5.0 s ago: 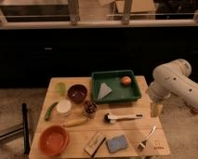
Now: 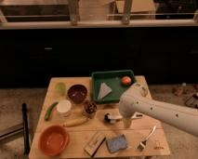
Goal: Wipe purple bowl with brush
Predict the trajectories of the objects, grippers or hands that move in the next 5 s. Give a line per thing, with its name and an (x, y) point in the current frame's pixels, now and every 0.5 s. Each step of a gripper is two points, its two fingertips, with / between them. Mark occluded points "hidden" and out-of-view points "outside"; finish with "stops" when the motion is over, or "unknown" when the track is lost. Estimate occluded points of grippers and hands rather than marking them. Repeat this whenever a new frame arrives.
white dish brush with black bristles: (123, 118) (123, 117) (124, 116) (124, 115) (125, 115) (125, 114) (125, 113) (126, 112) (126, 112) (127, 111) (127, 110)
robot's right gripper: (125, 126)/(117, 105) (125, 126)/(117, 106) (126, 126)/(118, 107) (127, 127)/(119, 108) (126, 127)/(119, 109) (124, 121)/(121, 113) (124, 118)/(123, 116) (125, 117)/(124, 116) (128, 115)/(127, 113) (129, 113)/(128, 111) (130, 109)/(129, 108)

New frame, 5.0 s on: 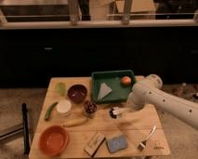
white dish brush with black bristles: (127, 110) (124, 107) (120, 105) (117, 102) (113, 99) (110, 97) (106, 94) (103, 91) (99, 89) (96, 86) (93, 83)
robot's right gripper: (130, 109)/(129, 108) (127, 105)/(126, 104) (122, 101)/(121, 99) (115, 97)/(114, 95) (107, 93)/(106, 91) (104, 90)/(103, 89) (101, 88)/(100, 86) (99, 86)/(99, 85) (98, 85)/(97, 83) (96, 83)/(95, 82) (94, 82)/(93, 81)

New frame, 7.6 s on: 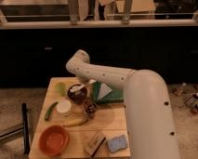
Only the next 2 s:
white dish brush with black bristles: (84, 86) (82, 89) (84, 88) (87, 87) (89, 87)
robot's right gripper: (86, 85)/(85, 84) (85, 87)/(84, 86) (85, 89)/(85, 88) (90, 89)/(90, 88) (91, 86)/(90, 84)

